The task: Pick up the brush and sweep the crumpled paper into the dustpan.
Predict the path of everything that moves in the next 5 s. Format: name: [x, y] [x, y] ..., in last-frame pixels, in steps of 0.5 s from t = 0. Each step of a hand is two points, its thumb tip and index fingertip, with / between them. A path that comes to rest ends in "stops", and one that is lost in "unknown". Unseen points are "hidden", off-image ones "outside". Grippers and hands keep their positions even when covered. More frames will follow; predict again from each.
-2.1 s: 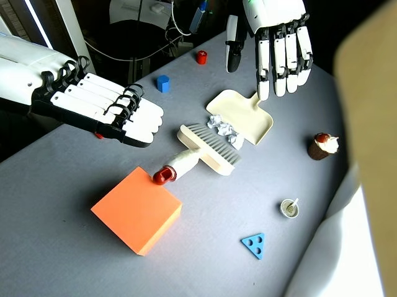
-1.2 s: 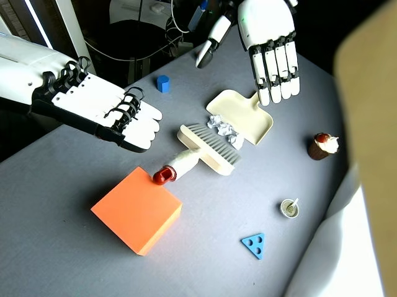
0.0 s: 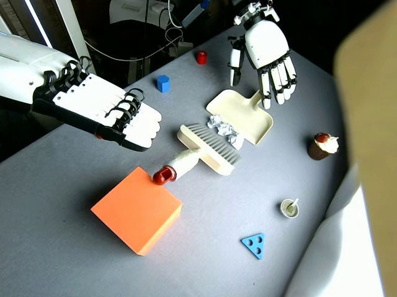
cream dustpan: [241, 116] [241, 116] [241, 116] [239, 114] [236, 110] [238, 111] [240, 115] [242, 117] [244, 119] [245, 120] [247, 122]
left robot hand: [102, 127]/[148, 145] [106, 127]/[152, 145] [112, 126]/[159, 145] [112, 130]/[160, 150] [109, 135]/[158, 157] [110, 129]/[156, 145] [119, 129]/[163, 131] [130, 147]/[174, 143] [147, 154]/[193, 154] [160, 159]/[208, 161] [172, 164]/[223, 168]
right robot hand: [233, 85]/[267, 108] [236, 88]/[268, 107] [235, 91]/[265, 109] [238, 93]/[261, 107] [244, 91]/[257, 100] [248, 93]/[260, 102] [252, 96]/[264, 105] [254, 97]/[267, 106] [256, 98]/[269, 107] [257, 99]/[270, 108] [259, 100]/[271, 109]

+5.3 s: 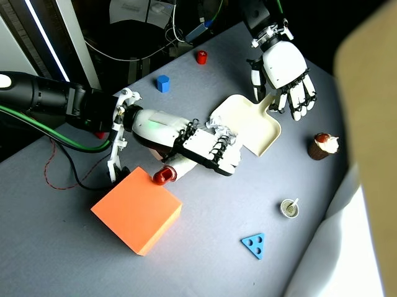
cream brush with red handle tip: [200, 153] [198, 155] [194, 156] [190, 157] [195, 151] [207, 128] [208, 115] [210, 117] [212, 119] [220, 118] [230, 114]
orange box: [137, 210] [138, 212] [139, 213] [139, 215] stops
left robot hand: [180, 167]/[231, 172] [187, 176]/[233, 179] [182, 180]/[210, 182] [176, 184]/[188, 184] [186, 181]/[184, 178] [205, 160]/[206, 150] [215, 147]/[217, 131] [216, 149]/[220, 132] [218, 151]/[224, 134] [230, 148]/[235, 131] [242, 143]/[246, 126]

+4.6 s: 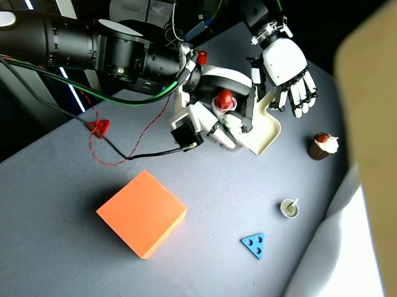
cream brush with red handle tip: [222, 118] [232, 114] [236, 110] [238, 106] [235, 107] [237, 107] [227, 107] [203, 114] [183, 115] [169, 110] [159, 137]
left robot hand: [234, 147]/[238, 130] [244, 143]/[247, 125] [250, 139]/[253, 121] [252, 136]/[255, 118] [246, 135]/[250, 118] [250, 131]/[253, 117] [239, 139]/[241, 122] [211, 153]/[211, 135] [189, 148]/[188, 130] [173, 142]/[172, 122] [142, 144]/[193, 131]
right robot hand: [260, 99]/[272, 108] [257, 100]/[270, 108] [256, 101]/[269, 109] [255, 102]/[268, 110] [254, 102]/[267, 110] [254, 102]/[268, 110] [254, 102]/[268, 110] [255, 102]/[268, 109] [256, 100]/[277, 112] [254, 99]/[297, 120] [257, 91]/[306, 113]

